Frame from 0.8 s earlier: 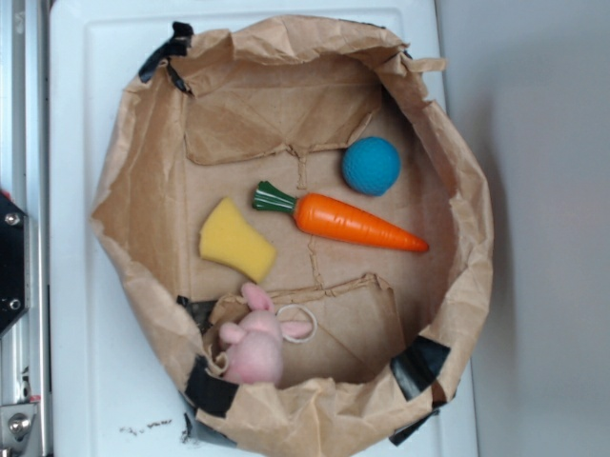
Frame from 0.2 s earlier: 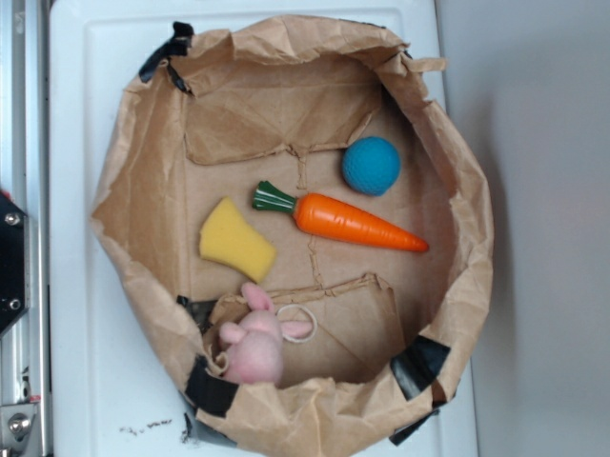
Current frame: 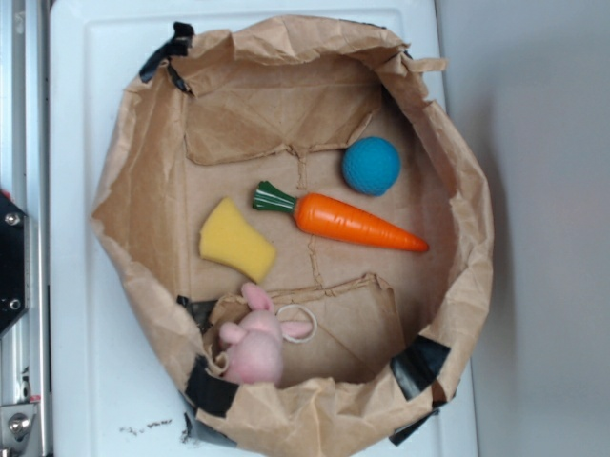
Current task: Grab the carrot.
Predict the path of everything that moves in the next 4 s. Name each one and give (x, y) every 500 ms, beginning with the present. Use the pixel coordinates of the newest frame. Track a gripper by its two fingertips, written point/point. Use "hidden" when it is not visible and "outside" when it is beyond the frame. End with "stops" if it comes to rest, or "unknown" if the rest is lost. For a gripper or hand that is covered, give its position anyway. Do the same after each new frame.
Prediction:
black robot gripper: outside outside outside (174, 176)/(170, 275) (317, 167)/(311, 257) (338, 172)/(331, 257) (340, 180)/(333, 253) (339, 190)/(331, 247) (331, 192)/(325, 242)

